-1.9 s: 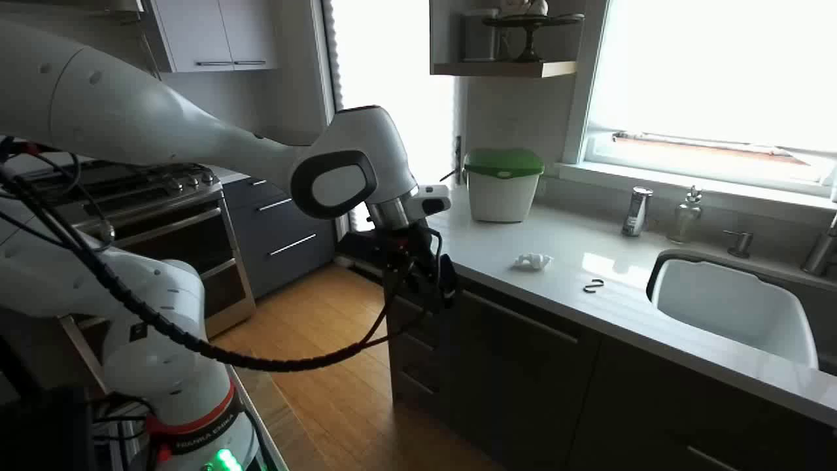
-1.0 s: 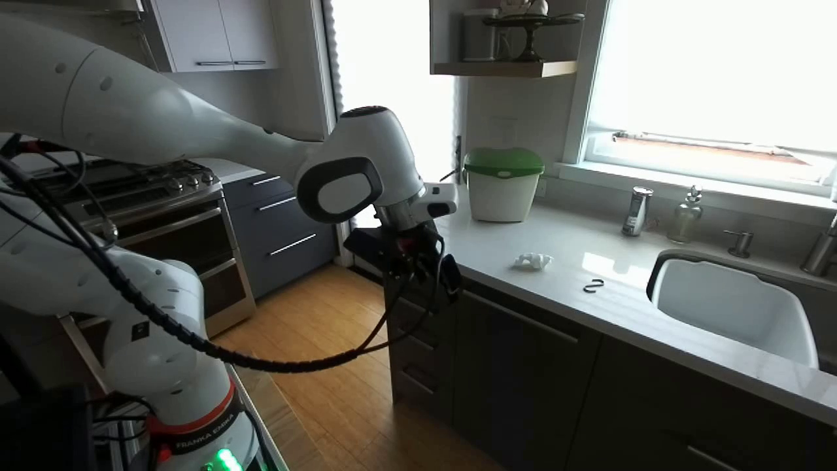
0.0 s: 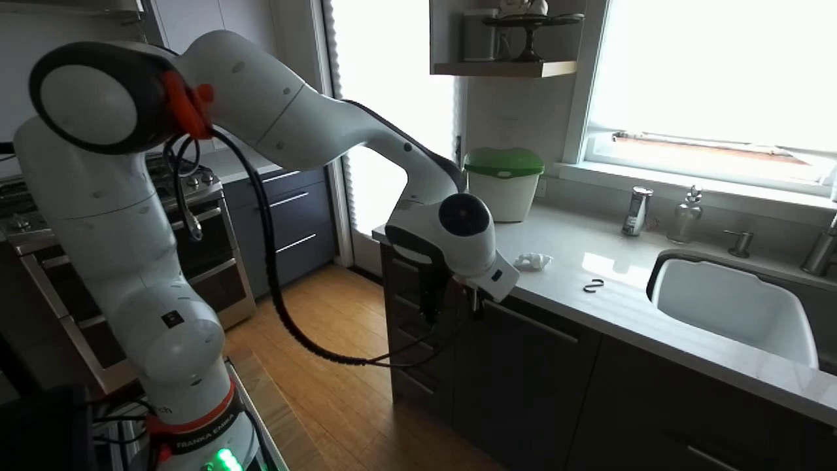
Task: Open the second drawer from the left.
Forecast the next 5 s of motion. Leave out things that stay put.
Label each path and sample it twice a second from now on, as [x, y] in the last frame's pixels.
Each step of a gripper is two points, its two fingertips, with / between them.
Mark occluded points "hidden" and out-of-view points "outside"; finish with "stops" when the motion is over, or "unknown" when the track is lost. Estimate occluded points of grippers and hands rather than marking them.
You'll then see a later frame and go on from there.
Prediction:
dark pull-out drawer with trash bins: [518, 377] [518, 377] [518, 377] [518, 377] [518, 377] [518, 377] [518, 377] [518, 377] [518, 377] [513, 383] [501, 396]
gripper: [477, 312]/[472, 276] [477, 331]/[481, 296] [480, 339]/[485, 304] [488, 338]/[494, 304] [503, 344]/[510, 312] [510, 344]/[517, 313] [511, 347]/[520, 316] [508, 348]/[518, 319] [504, 353]/[516, 324] [493, 364]/[508, 335] [463, 397]/[484, 365]

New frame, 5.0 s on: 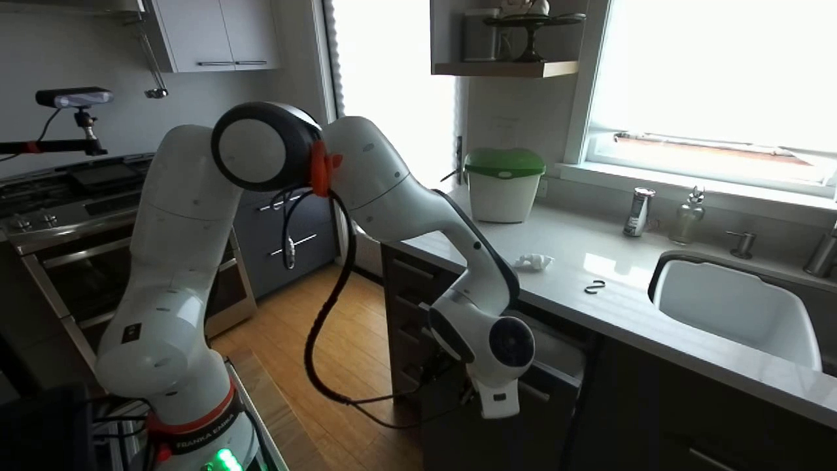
dark pull-out drawer with trash bins: [501, 396] [488, 407] [485, 408] stops
gripper: [463, 397]/[484, 365] [445, 427]/[466, 390] [459, 430]/[474, 389] [460, 423]/[474, 382] [440, 410]/[452, 367] [472, 391]/[473, 349] [492, 362]/[481, 328] [496, 364]/[477, 335] [503, 357]/[473, 338] [490, 364]/[458, 347] [473, 382]/[441, 361]

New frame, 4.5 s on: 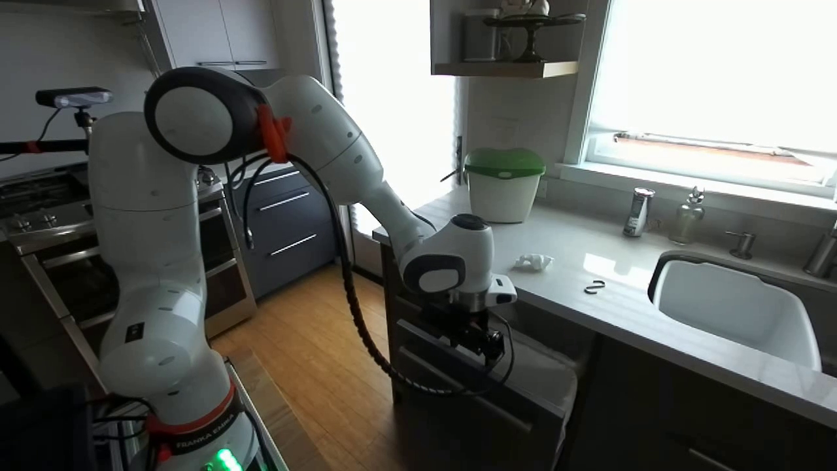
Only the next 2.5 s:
dark pull-out drawer with trash bins: [485, 408] [479, 410] [473, 411] stops
gripper: [488, 365]/[456, 348] [472, 384]/[439, 363] [480, 392]/[447, 369] [486, 340]/[456, 321] [462, 284]/[441, 266] [454, 263]/[435, 246]

